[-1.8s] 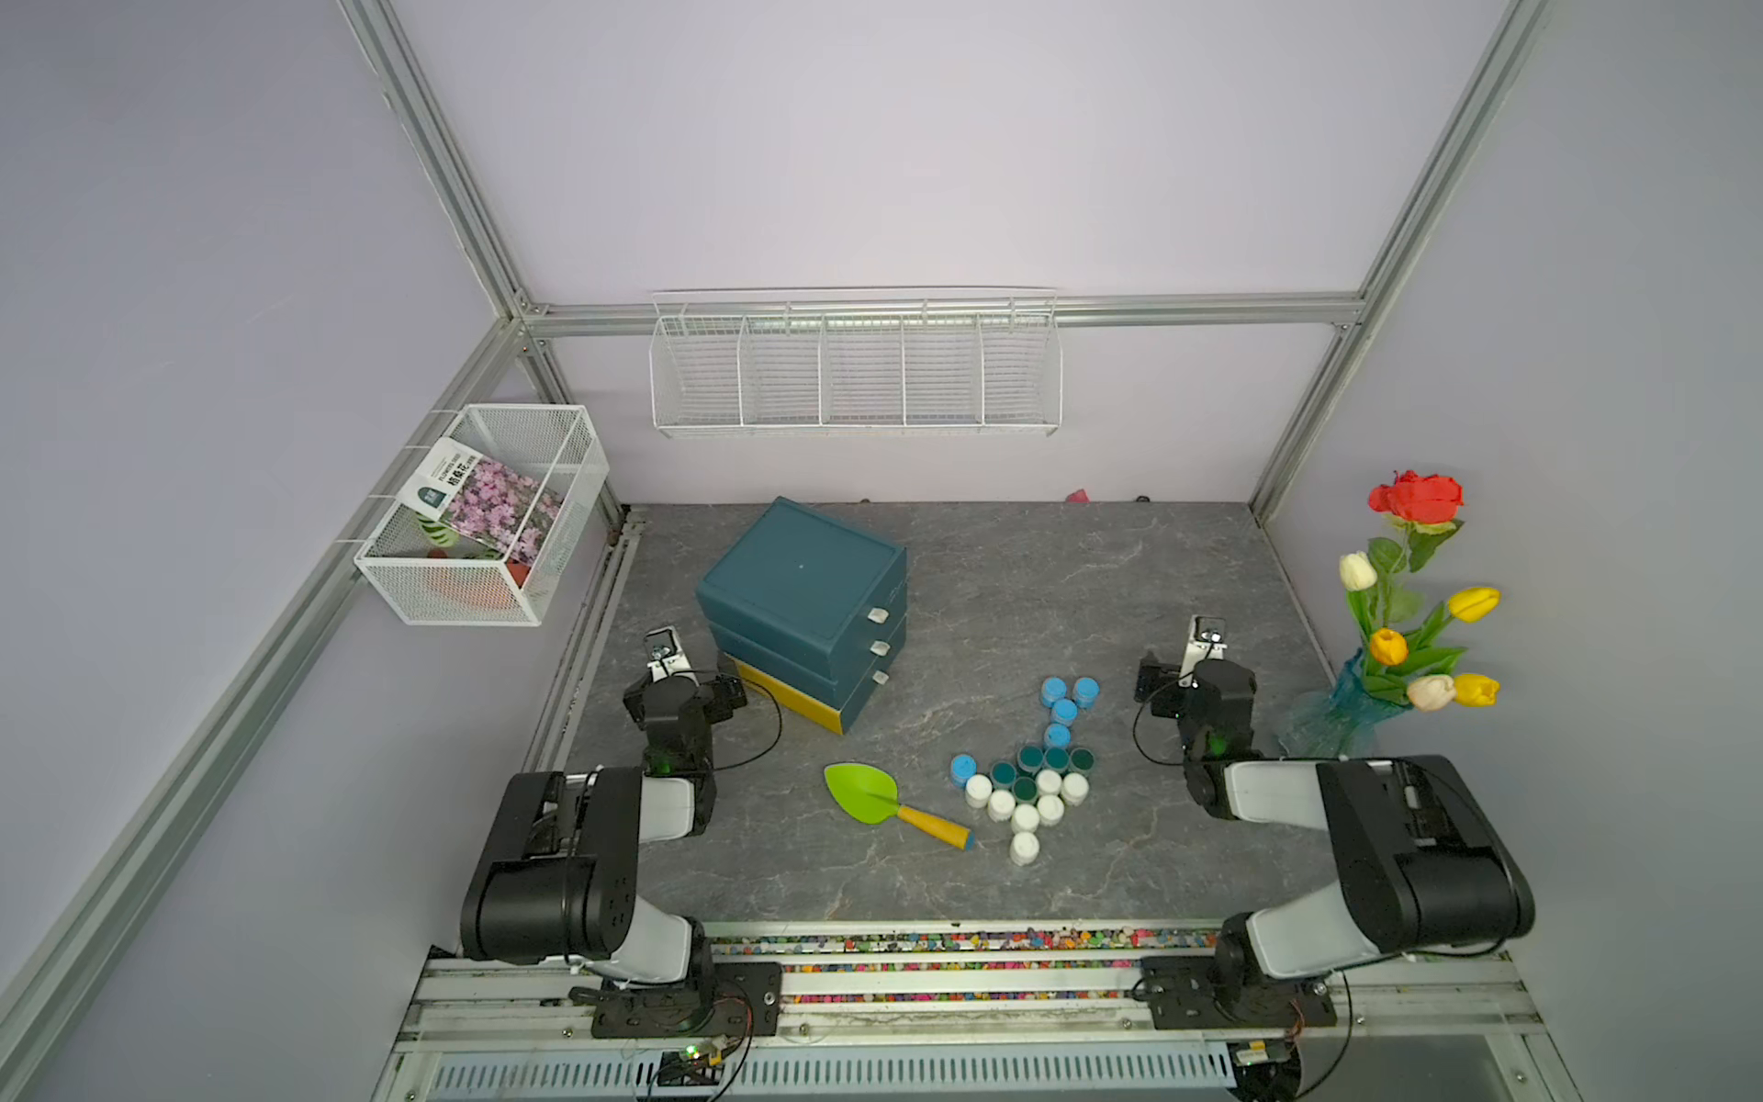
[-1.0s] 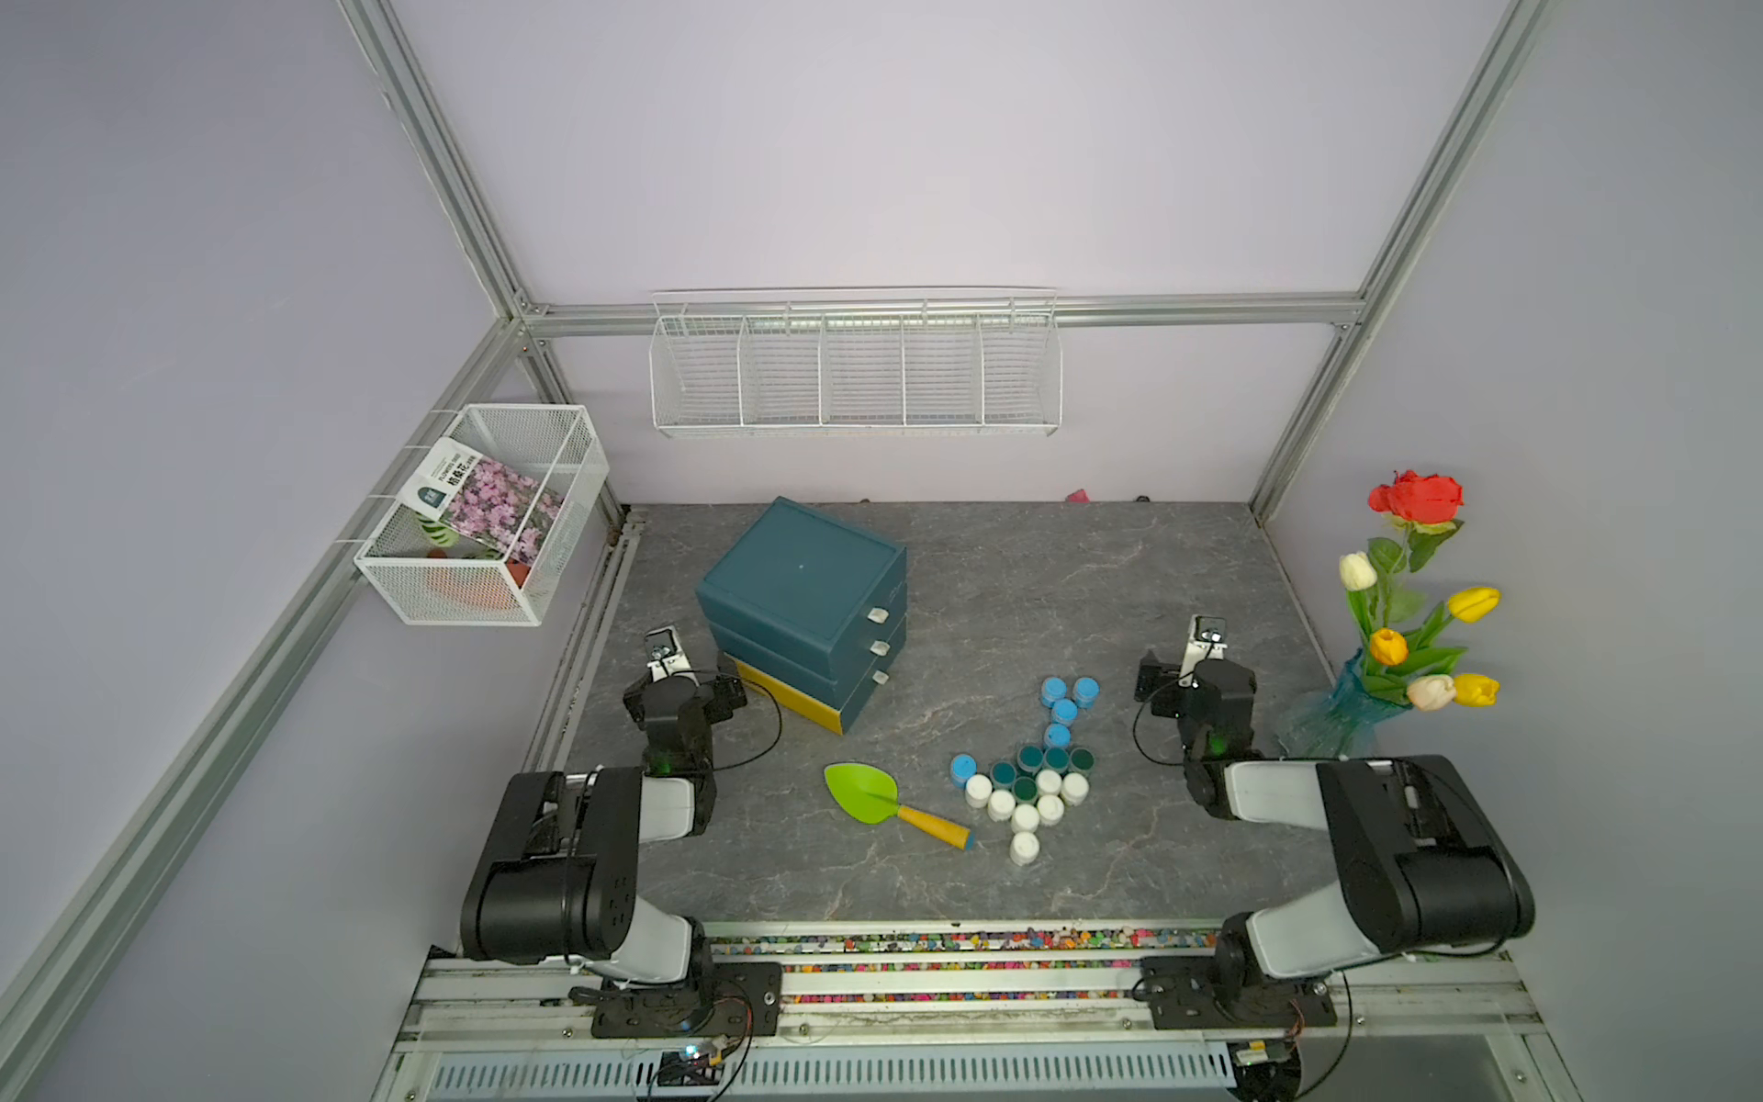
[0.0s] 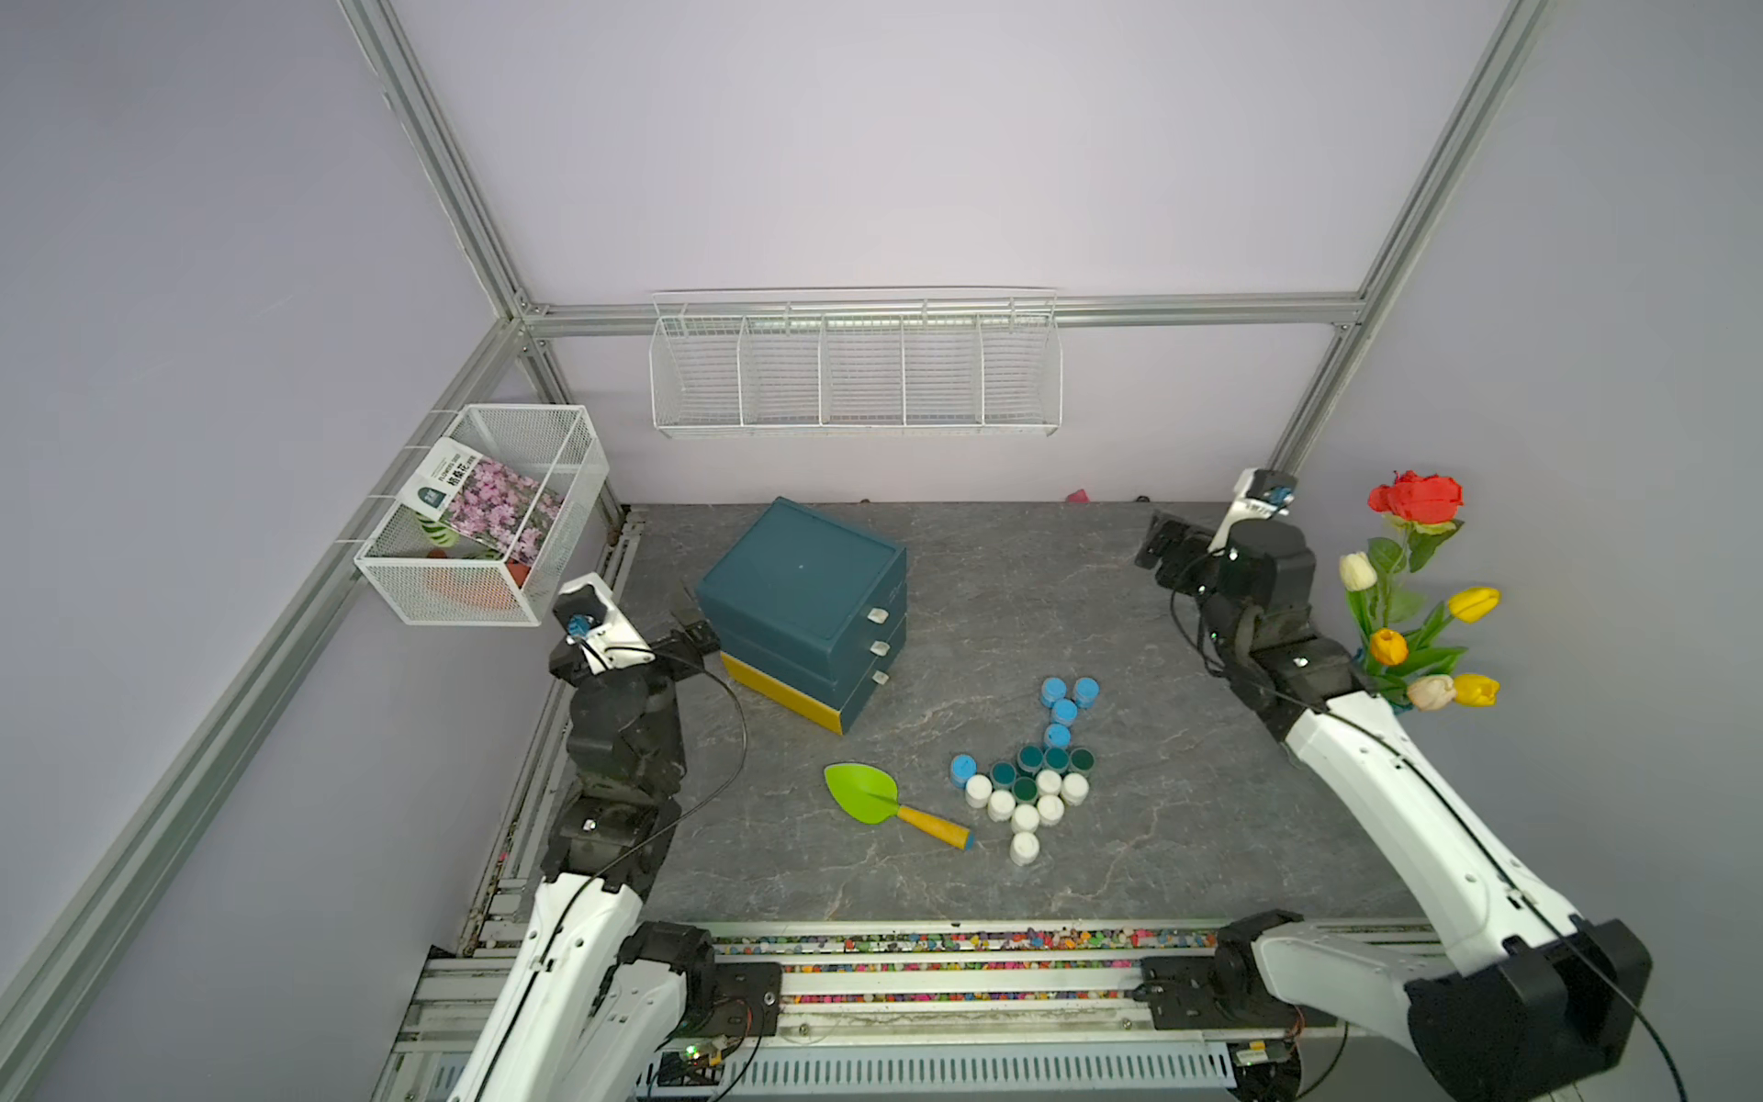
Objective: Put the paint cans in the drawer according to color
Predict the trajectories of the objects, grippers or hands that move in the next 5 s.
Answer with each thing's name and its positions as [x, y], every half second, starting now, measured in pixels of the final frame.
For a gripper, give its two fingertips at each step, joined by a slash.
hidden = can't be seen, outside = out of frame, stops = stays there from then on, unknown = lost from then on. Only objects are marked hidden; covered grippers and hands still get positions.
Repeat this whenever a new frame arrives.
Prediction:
teal top drawer: [815, 590] [815, 590] [815, 590] [815, 590] [821, 592] [849, 602] [866, 609] [882, 616] stops
robot's left gripper: [590, 611]/[676, 578] [705, 610]/[753, 578] [724, 636]/[769, 611] [727, 636]/[771, 611] [732, 634]/[774, 611] [740, 634]/[778, 613] stops
robot's right gripper: [1155, 514]/[1228, 538] [1018, 602]/[1047, 620] [881, 602]/[897, 619] [866, 611]/[877, 624] [878, 614]/[878, 615] [928, 628]/[929, 629] [968, 648]/[969, 649] [959, 642]/[961, 645] [994, 644]/[1016, 664] [1070, 643]/[1094, 661] [978, 724]/[1004, 733]

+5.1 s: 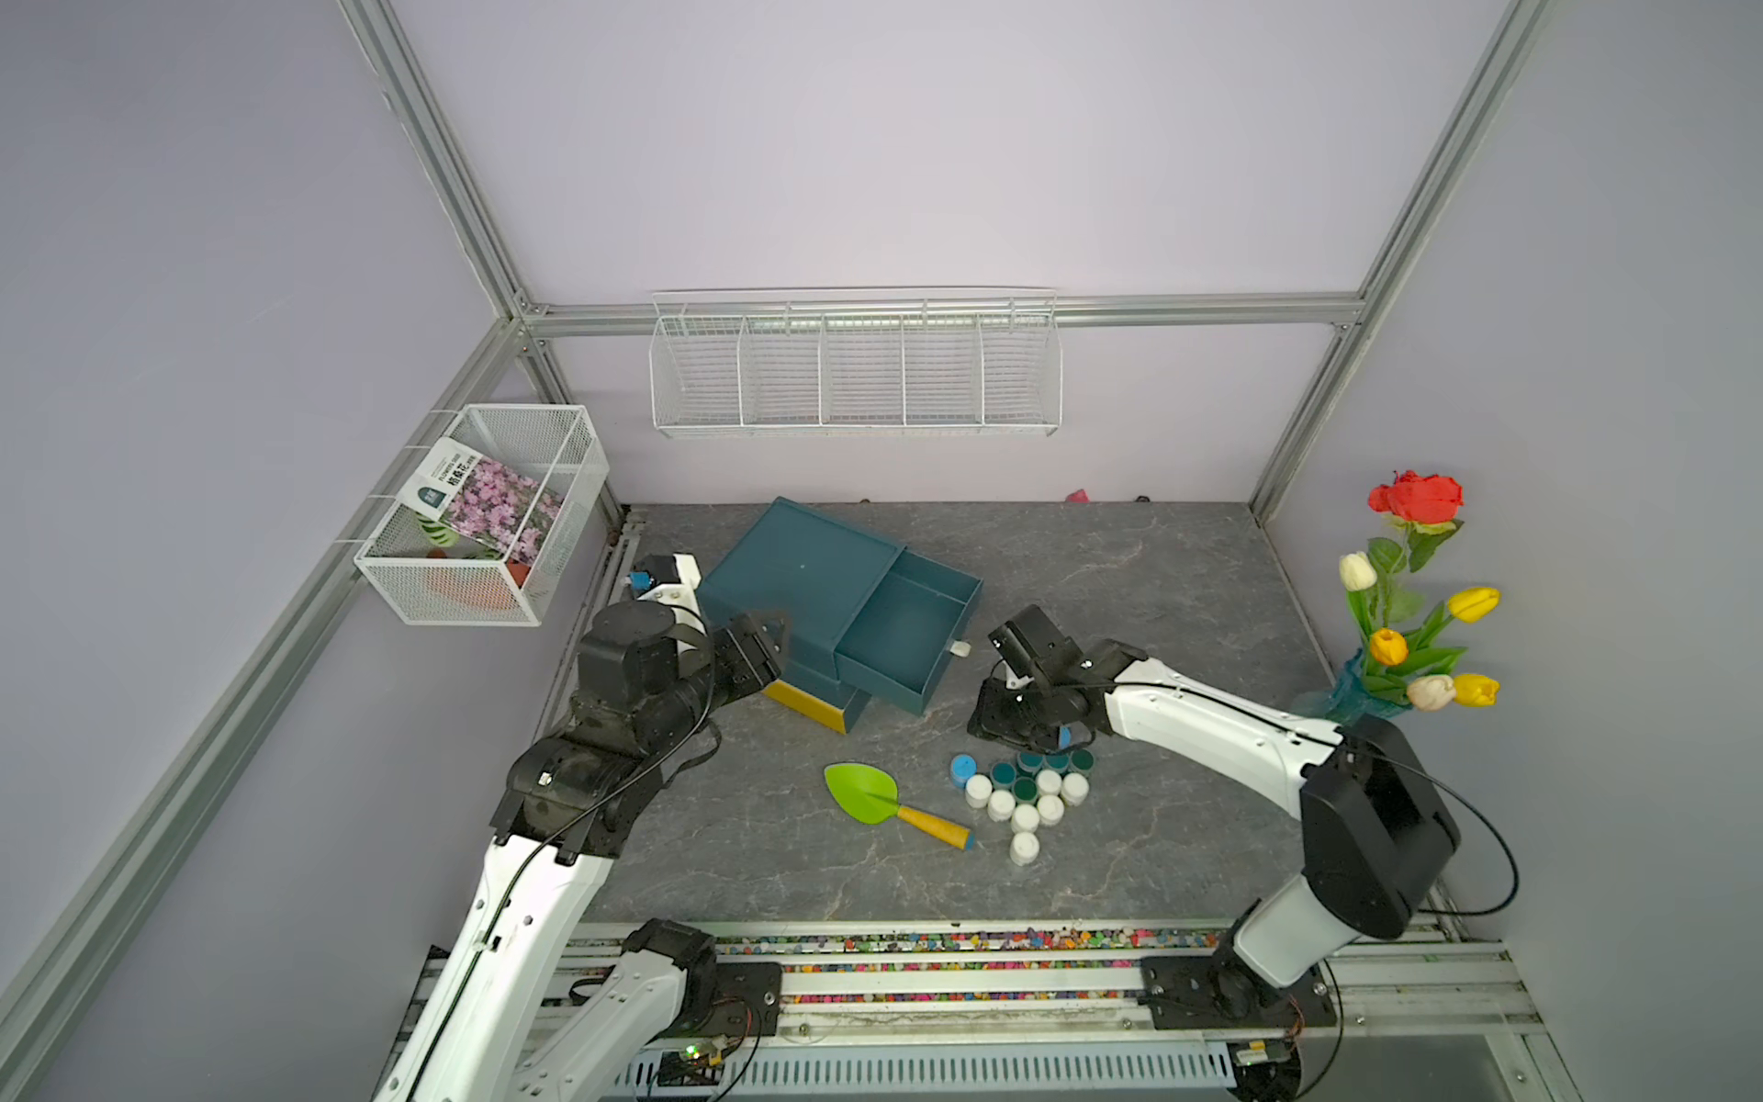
light blue paint can: [961, 769] [961, 769] [961, 769] hidden hidden hidden hidden [904, 664] stops
robot's left gripper: [750, 635]/[788, 617] [750, 638]/[787, 619] [750, 638]/[787, 619] [750, 638]/[787, 619] [754, 636]/[792, 620] [768, 622]/[807, 613] [767, 622]/[806, 613] [768, 624]/[807, 616] [757, 645]/[799, 653] [763, 688]/[803, 700] [764, 681]/[805, 693]
robot's right gripper: [968, 728]/[996, 737] [948, 747]/[984, 754] [947, 764]/[978, 767] [966, 767]/[988, 768] [1018, 634]/[1044, 638] [913, 606]/[938, 605] [898, 651]/[922, 647] [883, 652]/[922, 644] [943, 590]/[985, 586] [1052, 631]/[1090, 639] [1035, 663]/[1070, 668]

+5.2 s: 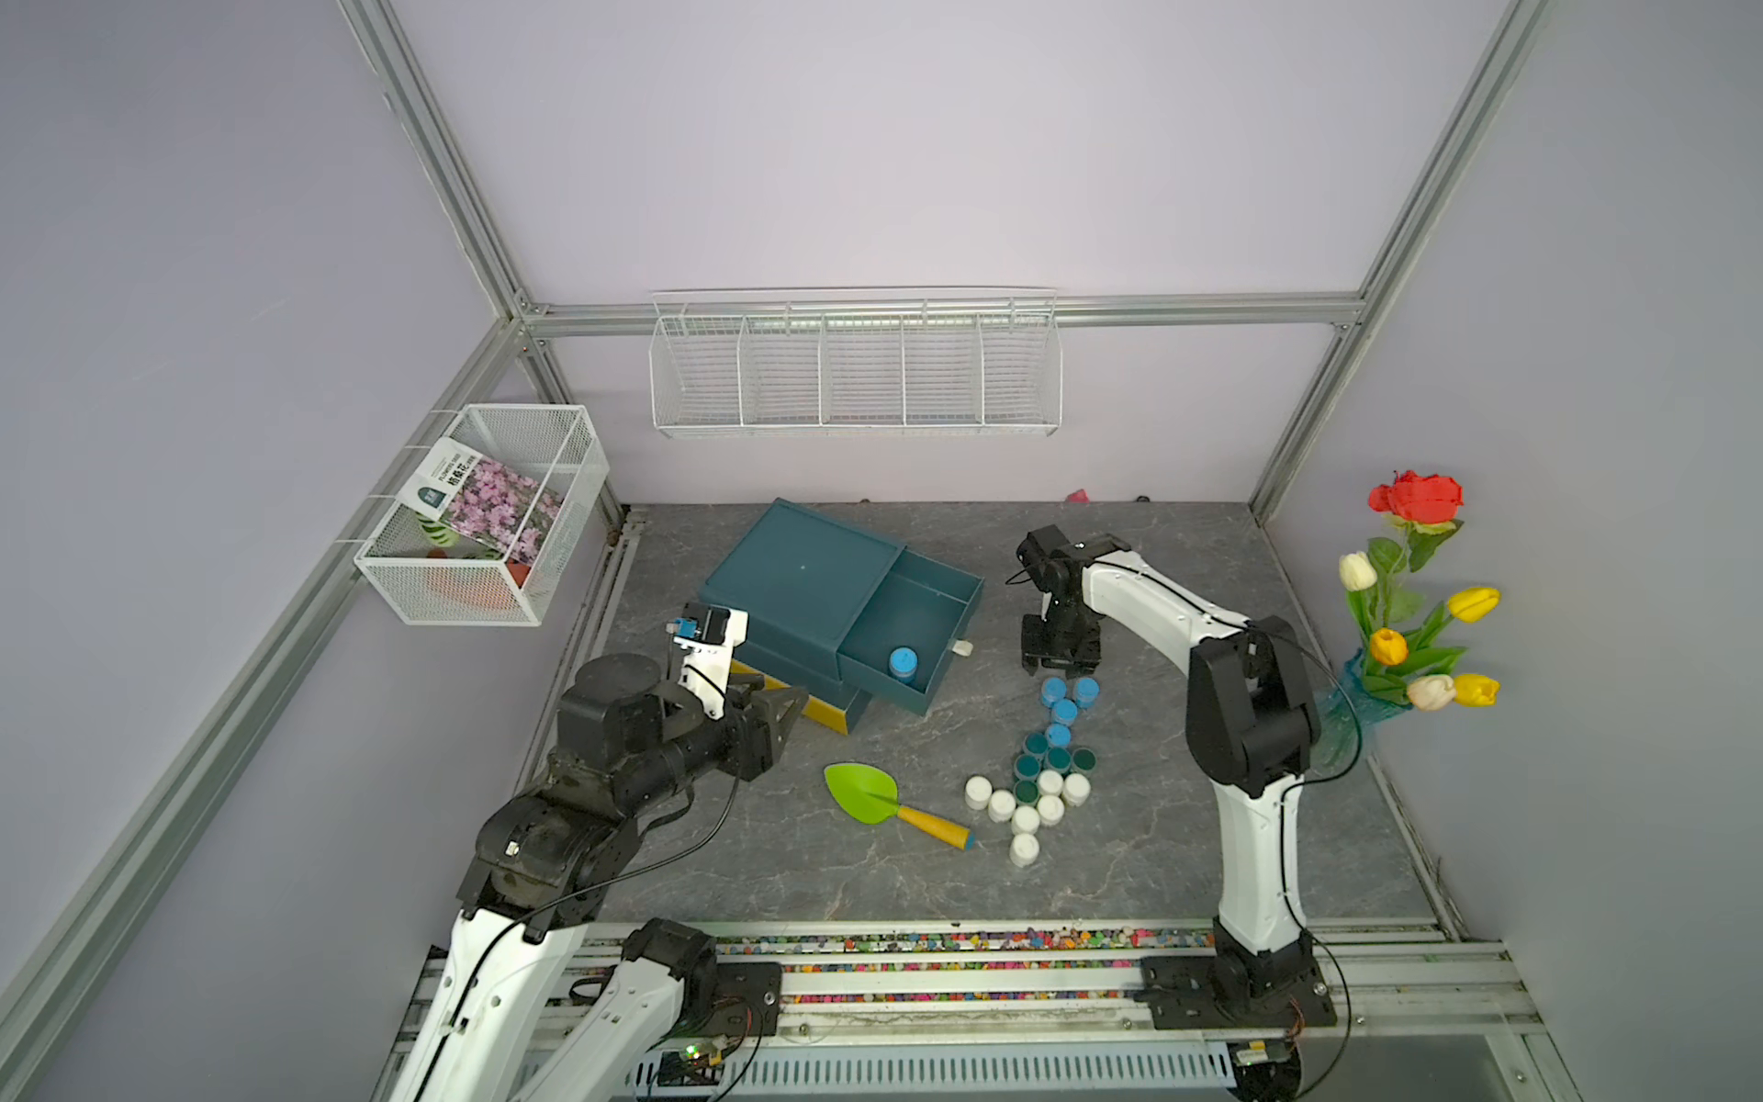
light blue paint can: [1052, 689] [1052, 689] [1050, 633] hidden hidden hidden [906, 653] stops
robot's right gripper: [1032, 671]/[1067, 674] [1040, 690]/[1064, 691] [1040, 636]/[1065, 637] [918, 557]/[945, 555] [896, 614]/[922, 609] [893, 639]/[918, 633] [888, 647]/[925, 636] [1042, 541]/[1085, 547] [1075, 654]/[1117, 673] [1067, 678]/[1103, 695] [1079, 684]/[1098, 692]

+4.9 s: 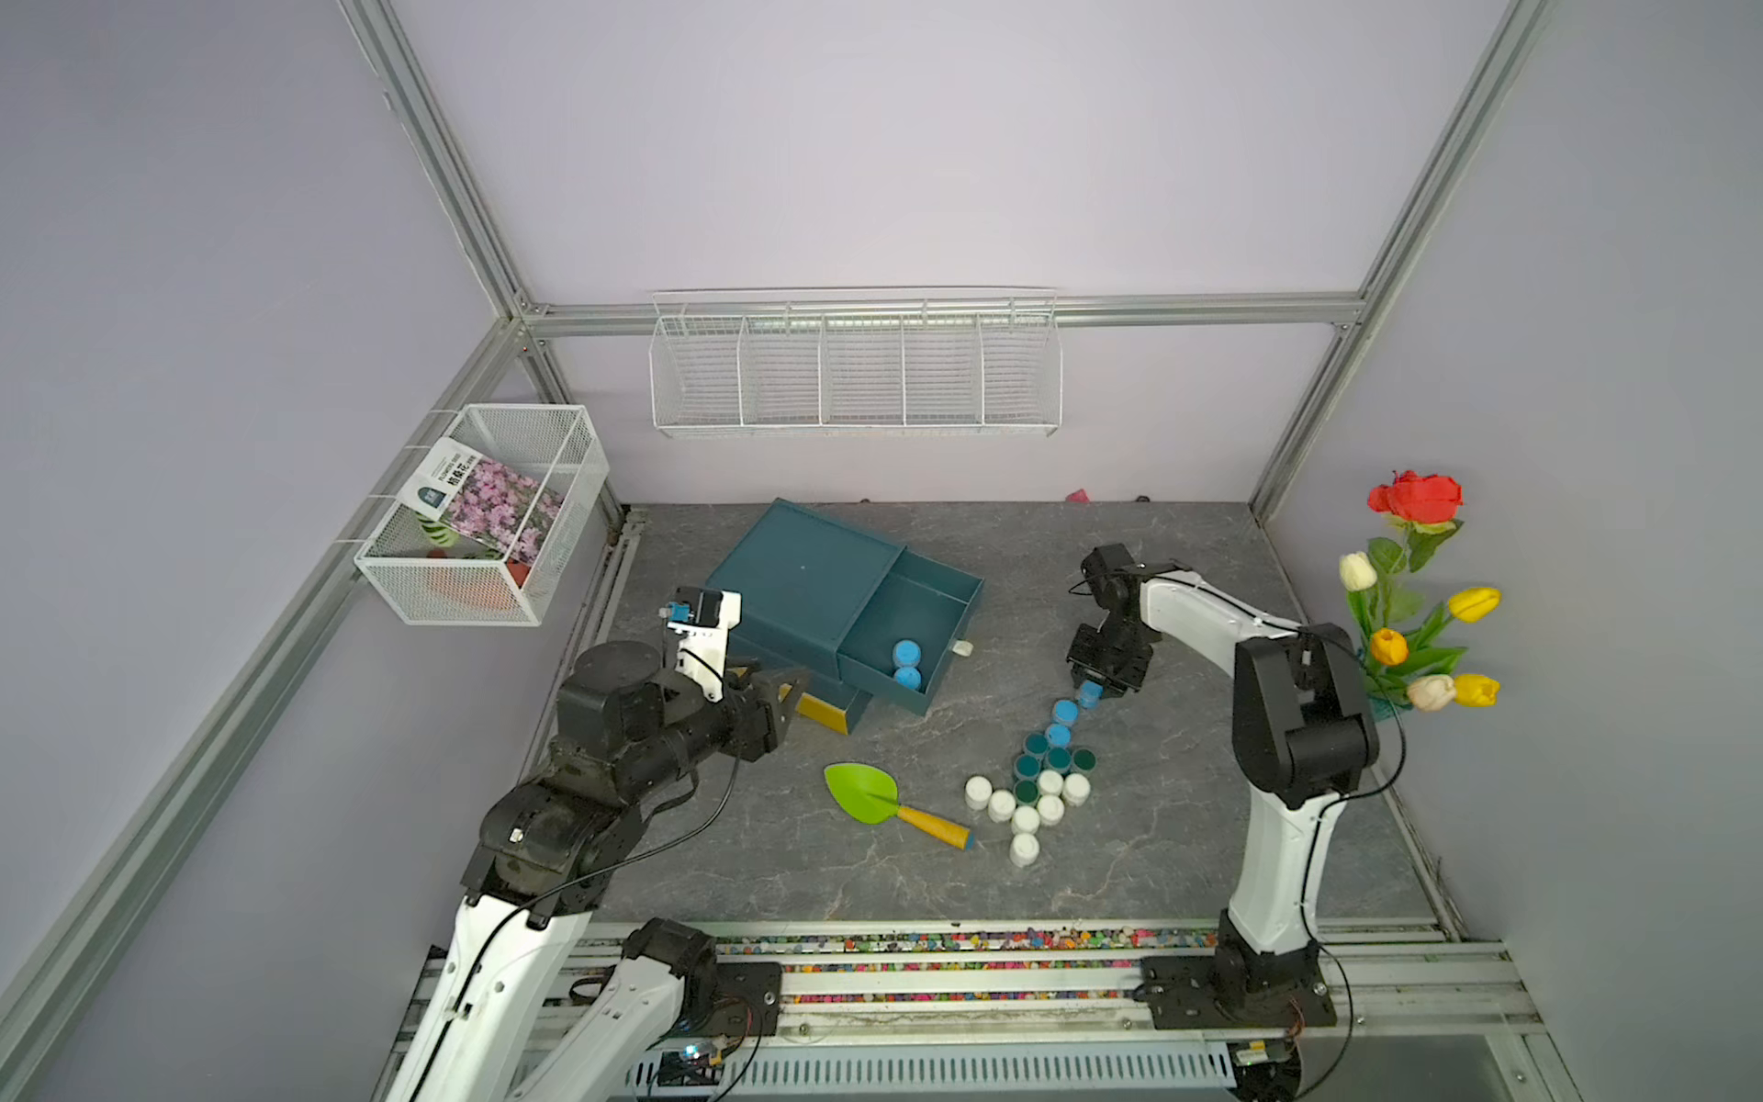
light blue paint can: [1088, 692] hidden hidden hidden hidden [912, 634] stops
robot's right gripper: [1078, 685]/[1097, 694] [1008, 546]/[1032, 550] [911, 590]/[935, 588] [892, 618]/[914, 615] [902, 634]/[925, 628] [901, 599]/[948, 589] [1066, 607]/[1119, 625] [1042, 701]/[1087, 715] [1054, 716]/[1078, 722] [1042, 627]/[1066, 632] [931, 551]/[956, 550]

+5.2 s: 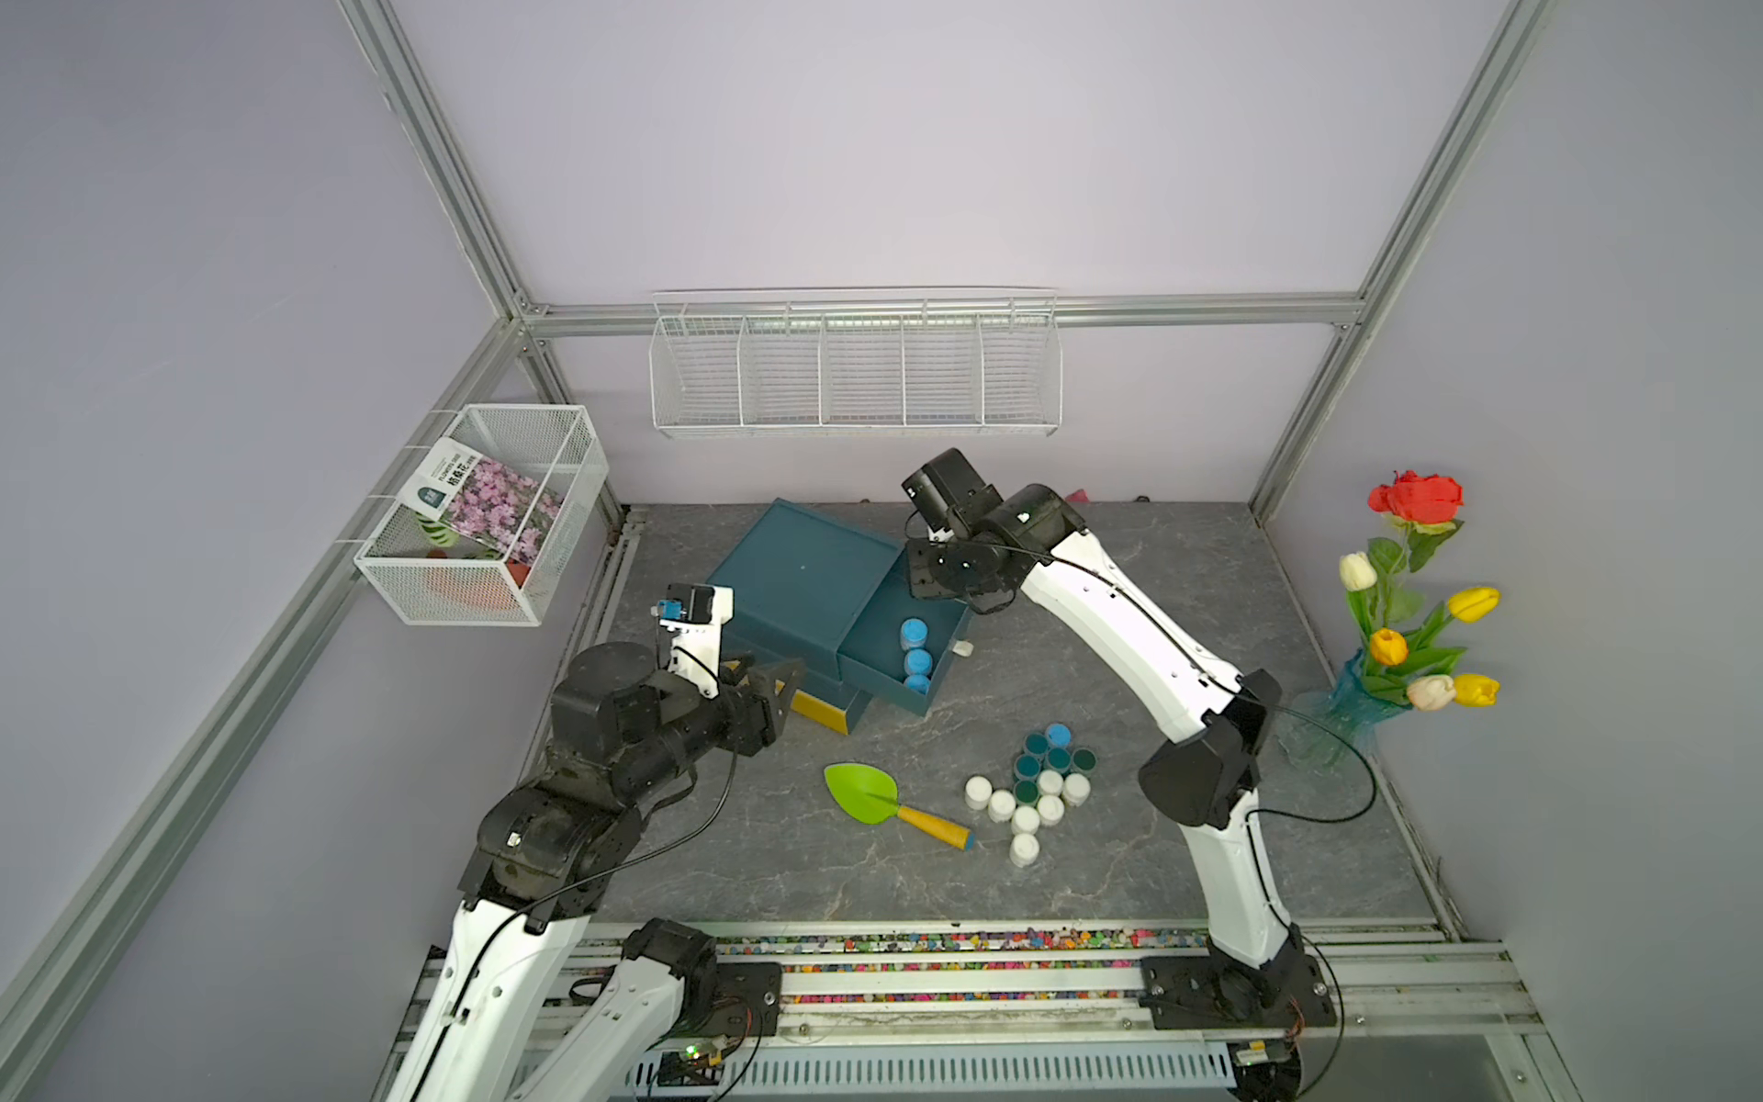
light blue paint can: [1058, 736] [1058, 736] [1058, 736] [1058, 736] [1058, 736] [1058, 736] [1058, 736] [1058, 736] [1015, 681] [972, 627] [928, 573]
robot's right gripper: [918, 577]/[943, 576] [917, 602]/[941, 600] [907, 615]/[931, 614] [894, 614]/[937, 610] [986, 553]/[1027, 555] [1041, 694]/[1086, 701] [1042, 734]/[1080, 746] [1049, 729]/[1069, 736] [1056, 687]/[1077, 695] [1043, 539]/[1065, 549] [919, 558]/[942, 562]

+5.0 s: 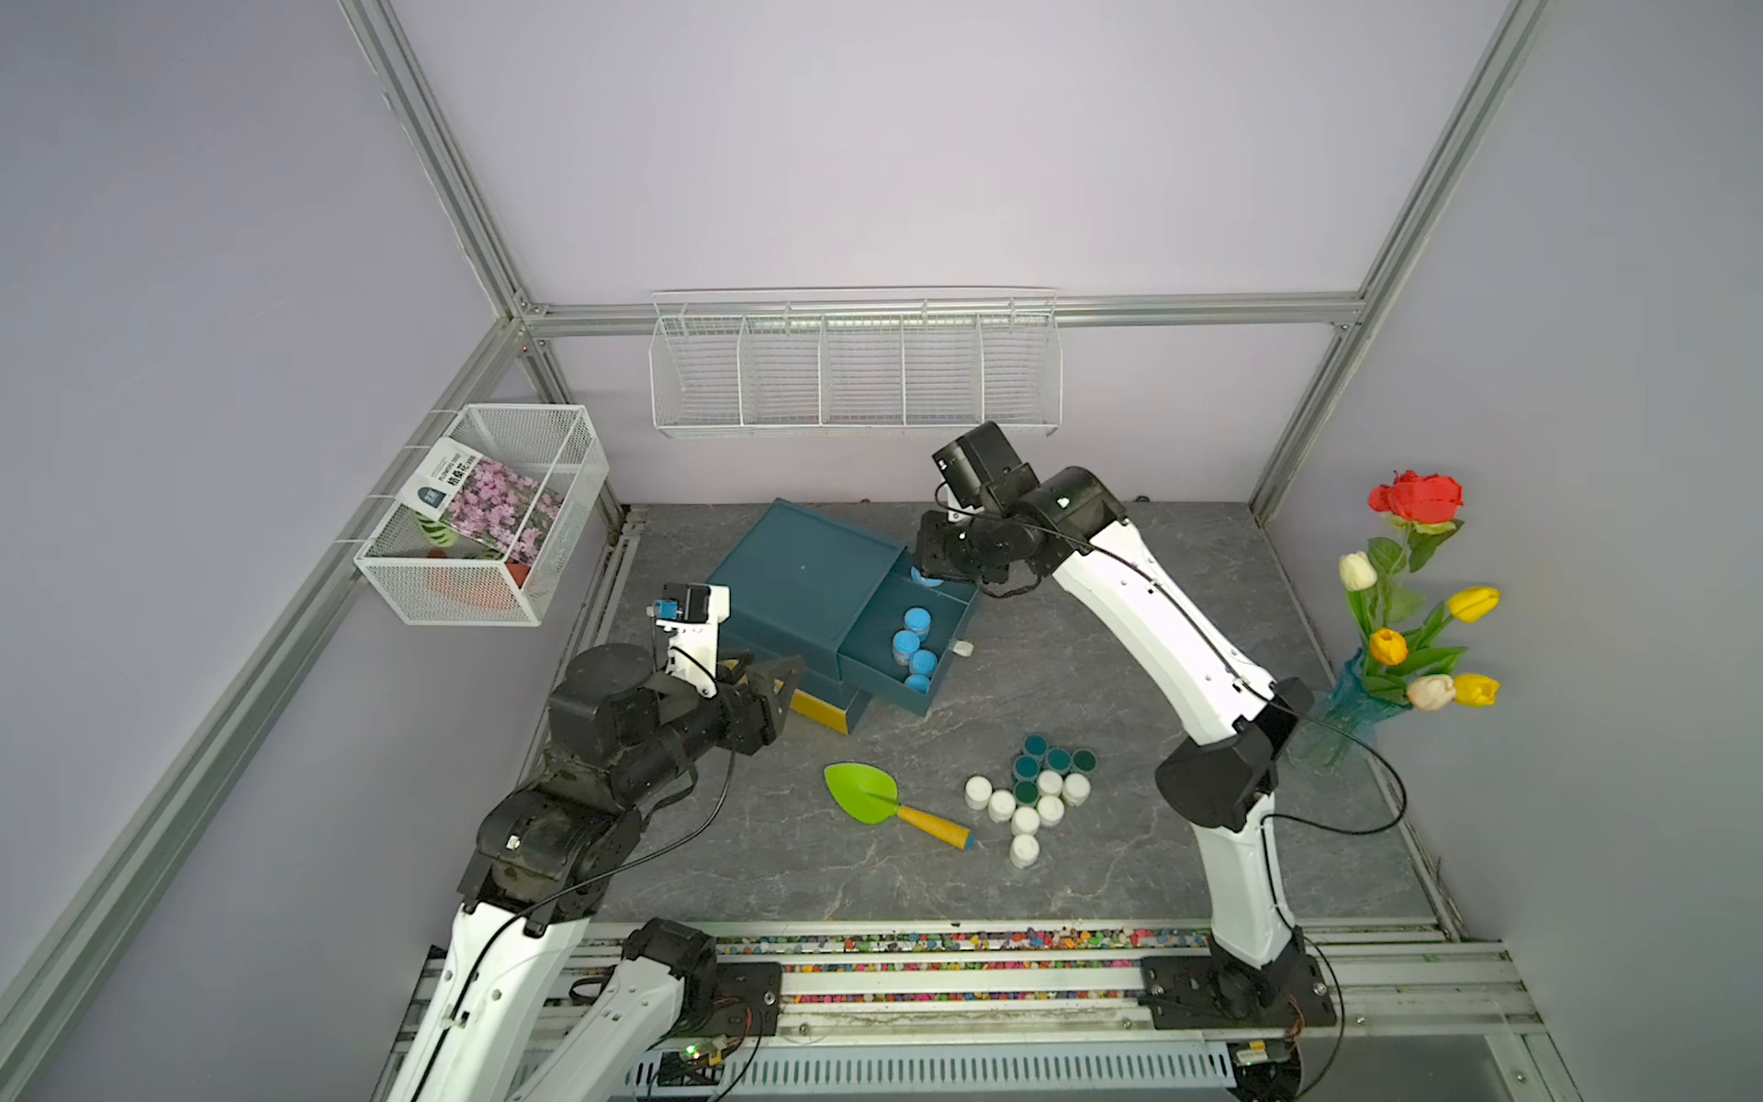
teal top drawer: [892, 620] [892, 620] [892, 620] [892, 620] [892, 620] [892, 620] [892, 620] [892, 620] [892, 620] [849, 603] [818, 590]
light blue paint can: [915, 680] [915, 680] [915, 680] [915, 680] [915, 680] [915, 680] [915, 680] [915, 680] [915, 680] [865, 661] hidden
light blue paint can: [923, 664] [923, 664] [923, 664] [923, 664] [923, 664] [923, 664] [923, 664] [923, 664] [923, 664] [876, 642] hidden
light blue paint can: [904, 645] [904, 645] [904, 645] [898, 653] [898, 653] [898, 653] [898, 653] [898, 653] [898, 653] [854, 636] hidden
light blue paint can: [917, 623] [917, 623] [917, 623] [915, 634] [915, 634] [915, 634] [915, 634] [915, 634] [915, 634] [871, 617] hidden
light blue paint can: [928, 573] [925, 582] [923, 592] [917, 609] [917, 609] [917, 609] [917, 609] [917, 609] [917, 609] [876, 595] hidden
robot's left gripper: [754, 653]/[801, 661] [753, 653]/[800, 661] [754, 653]/[800, 661] [755, 653]/[802, 660] [756, 650]/[803, 658] [757, 663]/[803, 673] [757, 707]/[801, 723] stops
robot's right gripper: [919, 558]/[942, 562] [915, 571]/[938, 572] [913, 581]/[935, 583] [908, 596]/[930, 597] [899, 570]/[939, 573] [1025, 594]/[1042, 608] [967, 617]/[976, 633] [958, 641]/[966, 656] [959, 647]/[960, 649] [912, 623]/[913, 624] [884, 613]/[885, 615]

